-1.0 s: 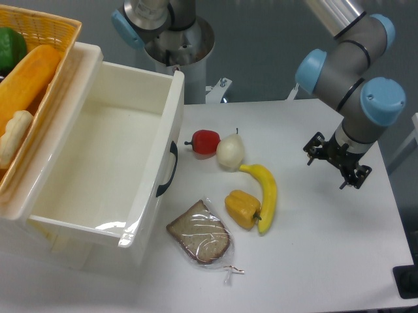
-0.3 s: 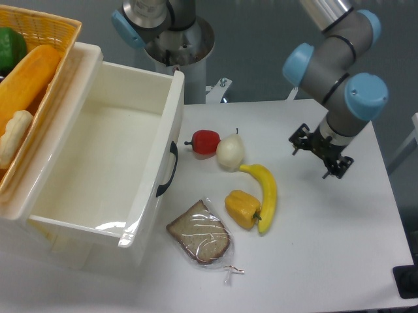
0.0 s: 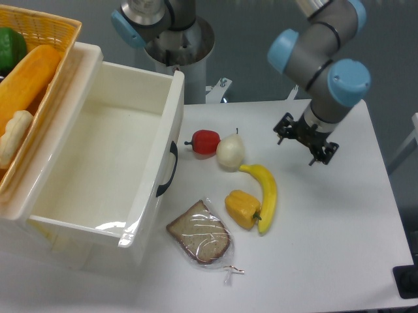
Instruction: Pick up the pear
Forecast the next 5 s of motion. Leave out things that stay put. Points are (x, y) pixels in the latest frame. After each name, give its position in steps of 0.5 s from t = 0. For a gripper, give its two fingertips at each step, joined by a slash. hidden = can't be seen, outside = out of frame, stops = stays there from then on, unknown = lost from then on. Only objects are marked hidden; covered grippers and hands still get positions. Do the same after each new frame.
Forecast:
pale cream pear: (231, 151) (231, 151) (231, 151) (231, 151) (231, 151) (231, 151) (232, 152) (236, 154) (251, 162) (274, 173) (295, 178)
gripper: (311, 162)/(282, 143) (275, 144)/(246, 126) (256, 137)/(228, 120) (257, 144)/(229, 129) (250, 161)/(221, 147) (248, 160)/(220, 146) (247, 162)/(219, 148) (242, 160)/(226, 152) (251, 165)/(240, 160) (285, 180)/(275, 175) (304, 183)/(298, 181)

